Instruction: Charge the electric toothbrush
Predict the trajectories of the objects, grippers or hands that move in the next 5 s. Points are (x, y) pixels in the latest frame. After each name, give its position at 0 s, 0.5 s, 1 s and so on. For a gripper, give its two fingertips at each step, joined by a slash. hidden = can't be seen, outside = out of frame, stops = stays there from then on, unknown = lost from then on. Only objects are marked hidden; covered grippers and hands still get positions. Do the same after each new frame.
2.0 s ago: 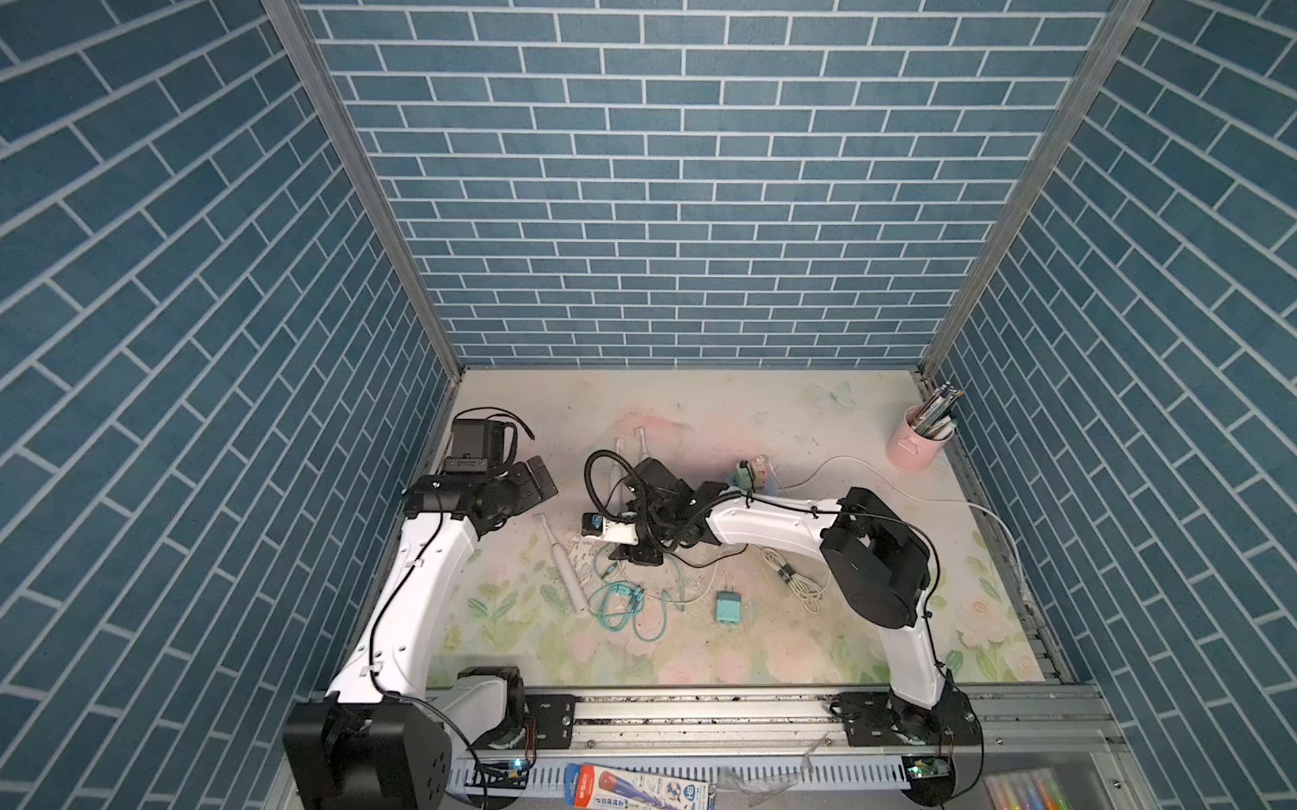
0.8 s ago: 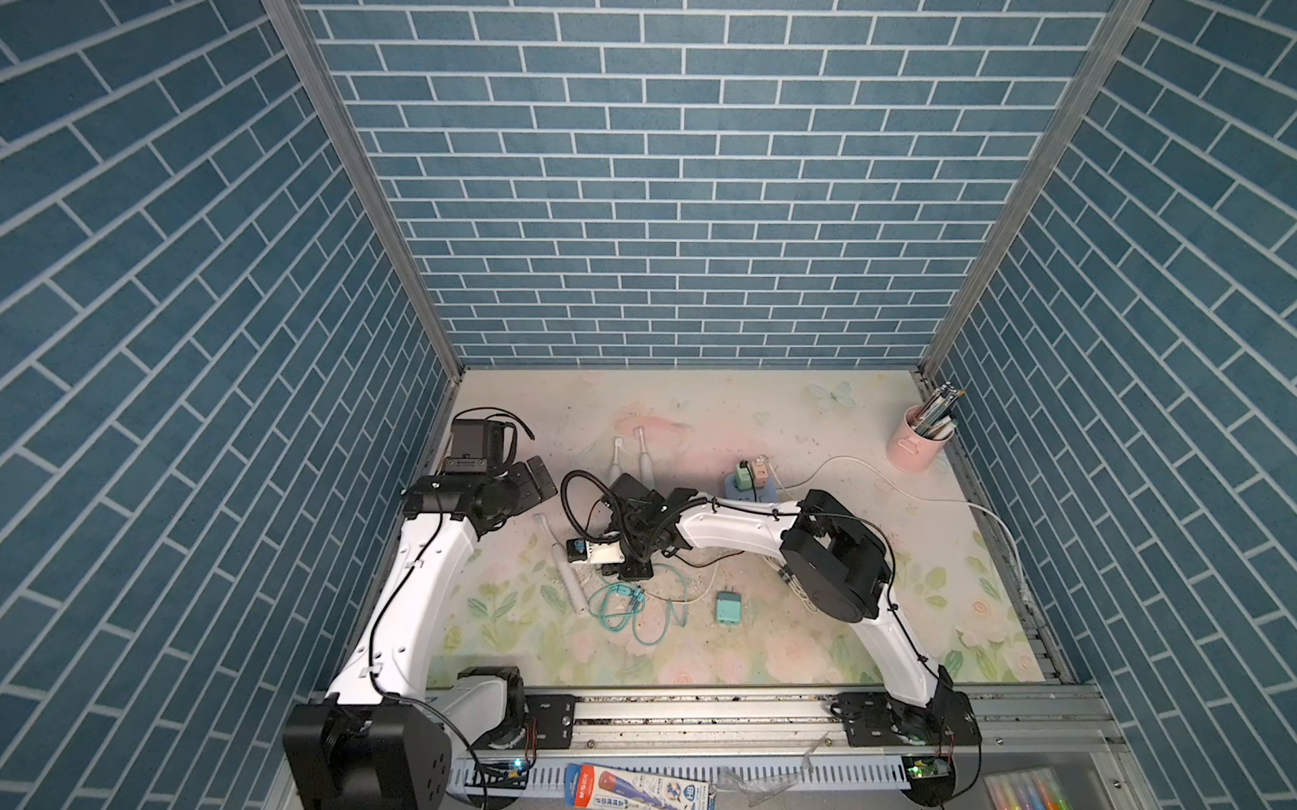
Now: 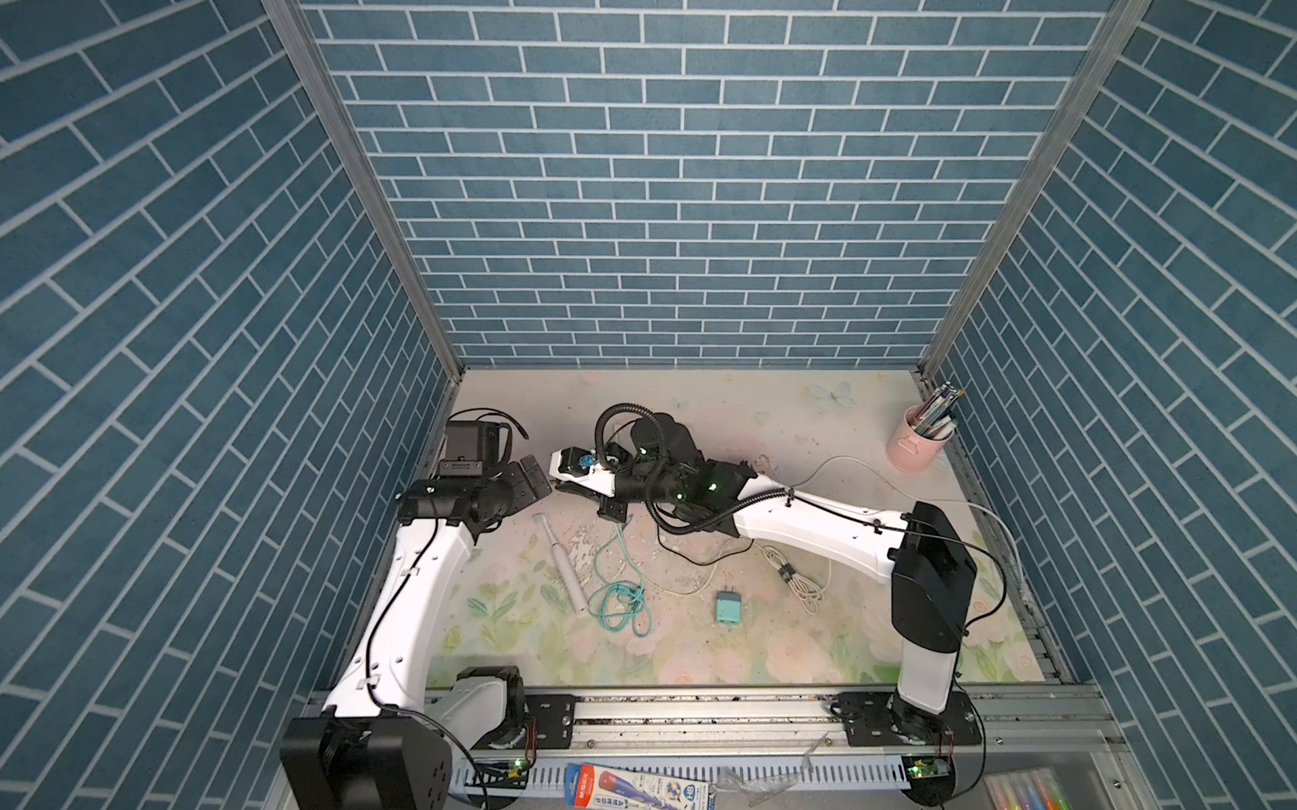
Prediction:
teal charging cable: (620, 595) (630, 594) (640, 595) (648, 598) stops
robot's left gripper: (488, 508)/(539, 480) (492, 508)/(542, 480) (540, 512)/(591, 488) (637, 545)/(677, 520) (691, 576)/(721, 550) (706, 577)/(722, 562) (714, 568)/(722, 560) (714, 565)/(719, 561) (702, 576)/(705, 571) (691, 570)/(693, 564) (685, 568)/(687, 563)
robot's right gripper: (557, 488)/(557, 484) (628, 489)/(630, 484) (756, 553)/(759, 550) (735, 588)/(737, 585) (718, 587)/(719, 584) (710, 580)/(712, 577) (710, 575)/(712, 573) (711, 575)/(714, 571) (721, 582)/(735, 557) (700, 583)/(711, 559) (689, 585)/(696, 569)

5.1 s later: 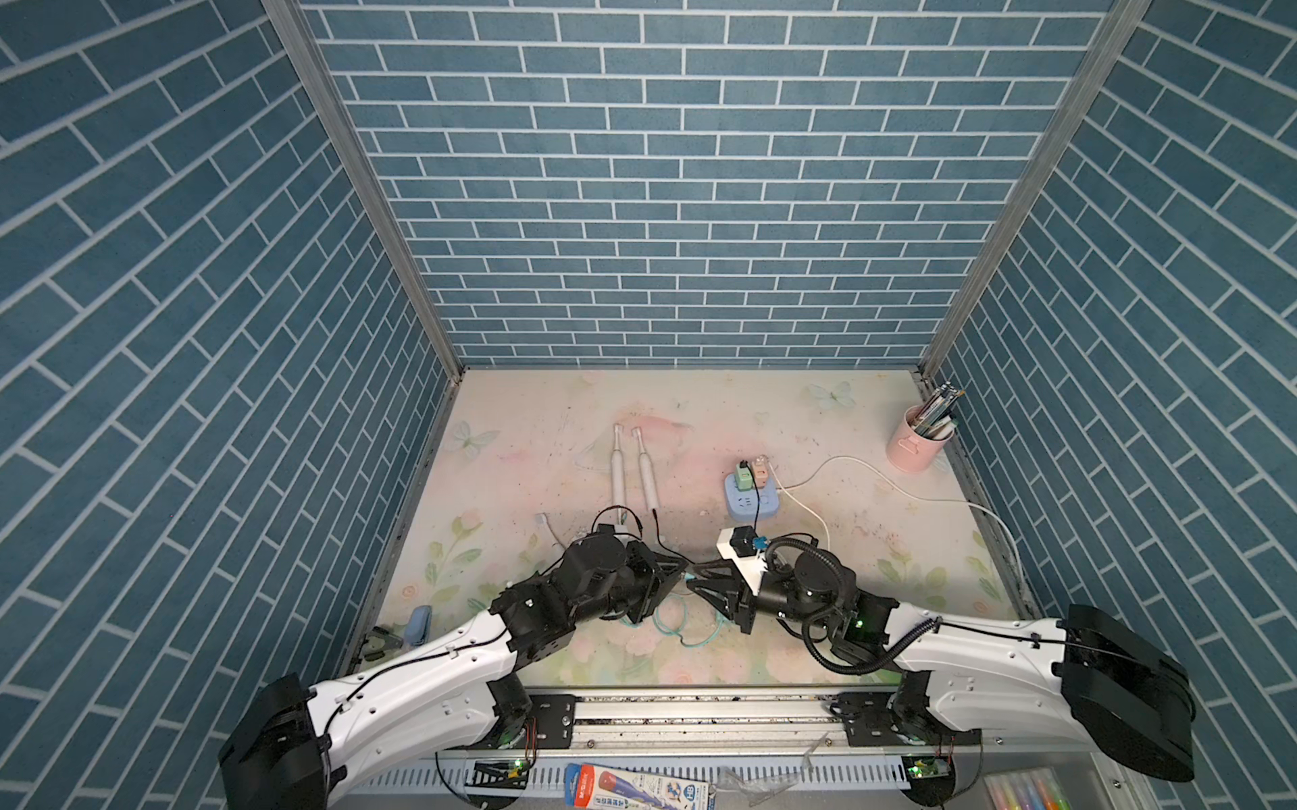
teal power adapter: (727, 607) (727, 607) (727, 607) (727, 607) (727, 607) (727, 607) (727, 607) (727, 607) (724, 607) (707, 603) (673, 567)
robot's left gripper: (684, 569)/(686, 563) (679, 568)/(681, 562) (678, 566)/(680, 560) (658, 582)/(680, 540) (663, 572)/(711, 544) (694, 609)/(746, 593) (704, 618)/(747, 609) (710, 612)/(746, 606) (713, 607)/(739, 603) (696, 600)/(719, 596) (664, 564)/(683, 550)
robot's right gripper: (688, 584)/(693, 571) (684, 585)/(690, 570) (686, 579)/(687, 576) (717, 574)/(718, 571) (731, 631)/(732, 627) (733, 652)/(733, 648) (739, 652)/(740, 649) (739, 653)/(740, 649) (740, 652)/(741, 649) (751, 631)/(752, 627) (738, 603)/(740, 599)

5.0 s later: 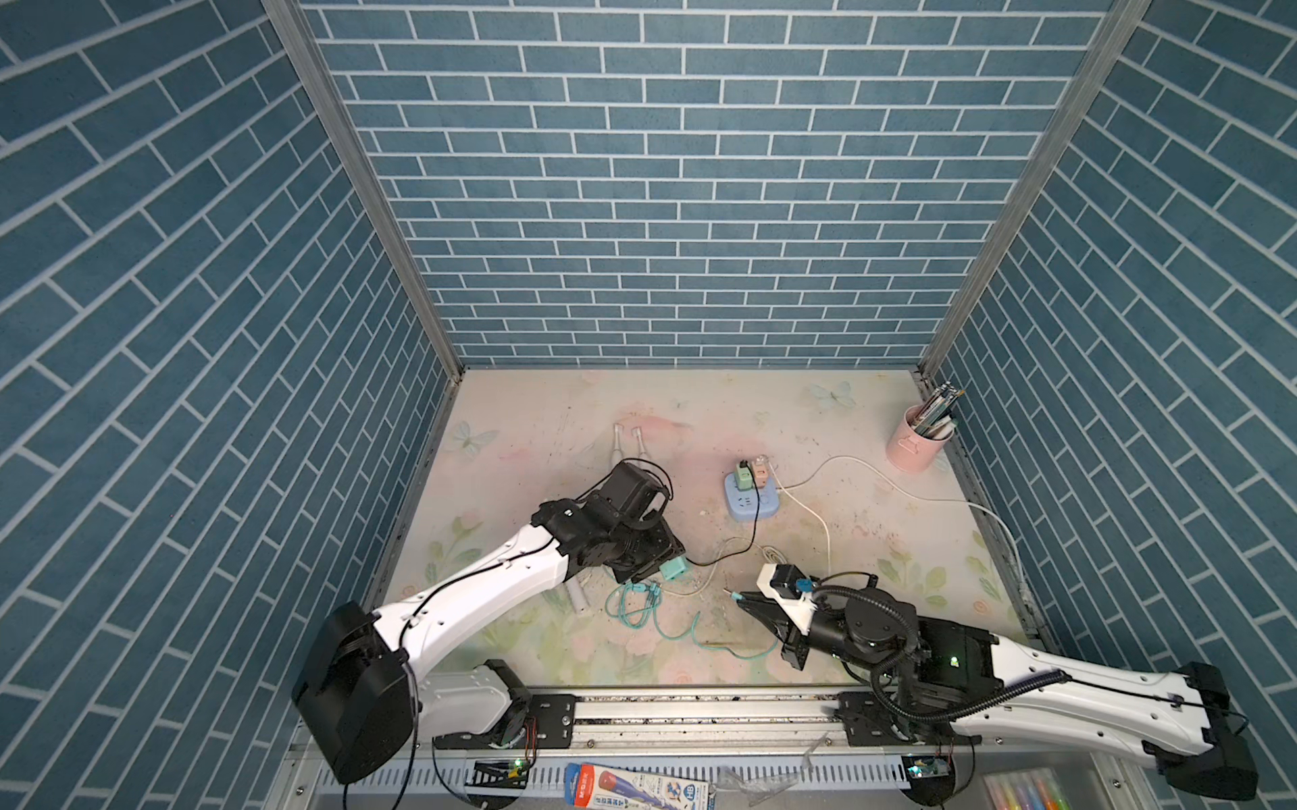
robot's right gripper: (738, 603)/(740, 599) (719, 591)/(721, 588) (707, 586)/(709, 583) (704, 588)/(706, 585) (706, 586)/(707, 583) (701, 591)/(703, 588) (697, 586)/(699, 583) (697, 582)/(698, 579) (693, 583)/(695, 579) stops

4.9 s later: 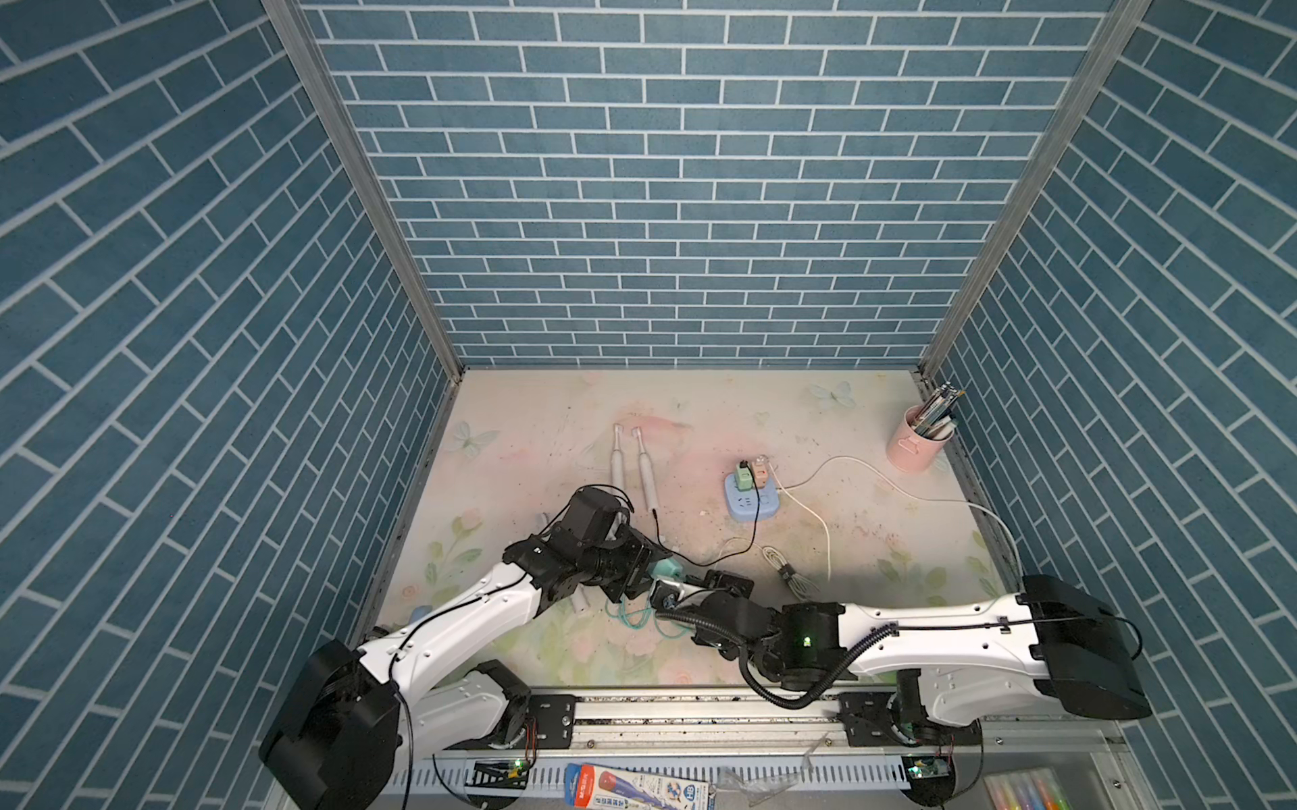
teal power adapter: (667, 571) (667, 569) (671, 561) (678, 557) (690, 557) (702, 546) (695, 537) stops
robot's left gripper: (660, 576)/(671, 555) (660, 575)/(670, 553) (665, 568)/(674, 547) (673, 564)/(683, 544) (682, 560)/(692, 540) (695, 545)/(701, 525) (690, 541)/(693, 520) stops
robot's right gripper: (689, 581)/(690, 577) (685, 577)/(686, 574) (690, 570)/(692, 567) (698, 565)/(699, 562) (699, 562)/(717, 536) (721, 528)/(757, 503) (695, 544)/(714, 527) (688, 542)/(698, 530) (694, 546)/(724, 518) (696, 536)/(719, 518) (690, 544)/(706, 533)

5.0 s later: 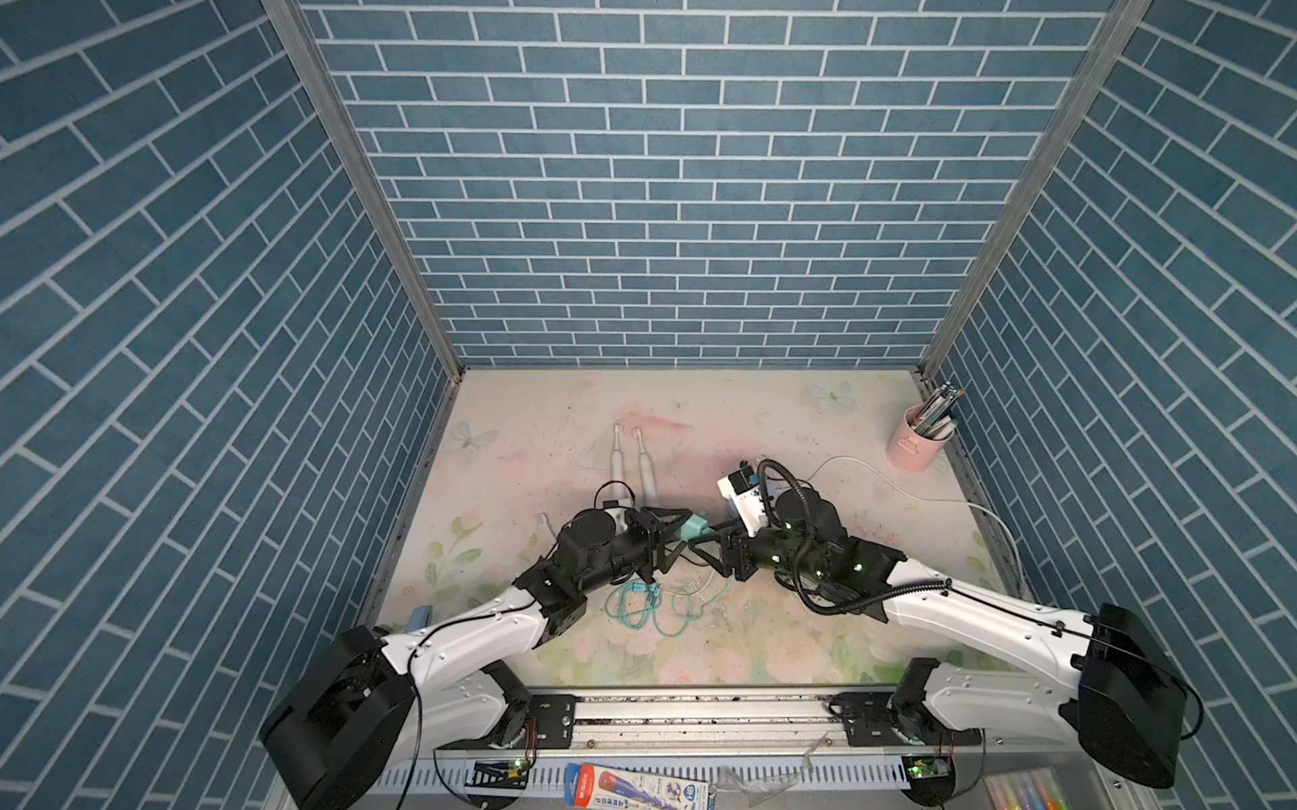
teal power adapter: (693, 529) (691, 529) (693, 526) (740, 496) (746, 495) (752, 494) stops
robot's left gripper: (690, 534)/(690, 513) (688, 535)/(689, 514) (691, 532)/(691, 512) (637, 533)/(651, 487) (544, 549)/(581, 511) (531, 556)/(573, 522) stops
robot's right gripper: (690, 544)/(706, 533) (691, 542)/(700, 536) (695, 538)/(702, 532) (739, 507)/(750, 505) (739, 502)/(750, 500) (750, 500)/(762, 498) stops

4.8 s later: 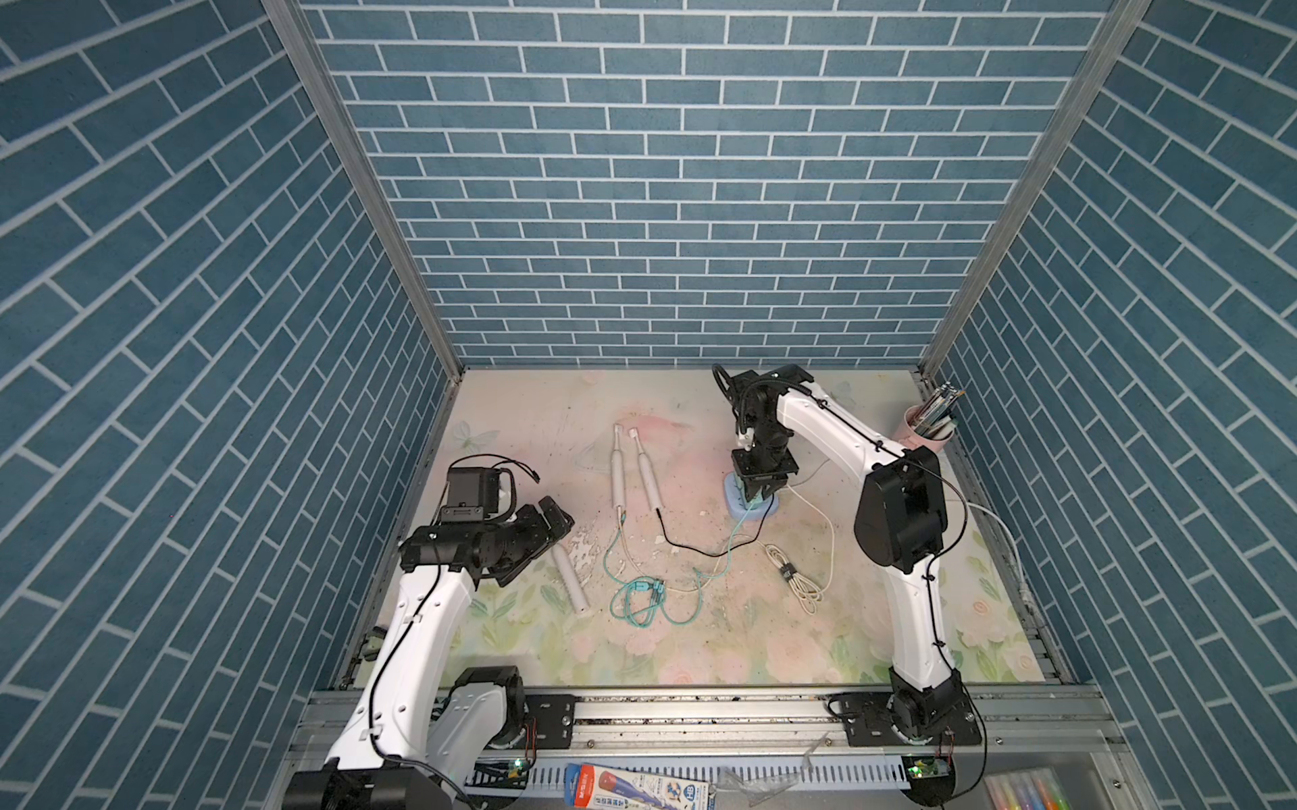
robot's left gripper: (531, 556)/(572, 521) (531, 556)/(572, 521) (531, 556)/(572, 521) (531, 556)/(572, 521) (531, 556)/(572, 521) (531, 556)/(572, 521) (532, 557)/(573, 522) (532, 559)/(573, 524) (520, 563)/(559, 523) (510, 567)/(547, 525) (510, 573)/(546, 529)
robot's right gripper: (750, 499)/(762, 497) (752, 497)/(764, 495) (752, 499)/(764, 497) (748, 495)/(759, 493) (749, 492)/(760, 491) (747, 492)/(758, 490) (737, 486)/(756, 483) (723, 468)/(760, 464) (666, 506)/(695, 483) (606, 517)/(630, 508) (599, 540)/(614, 535)

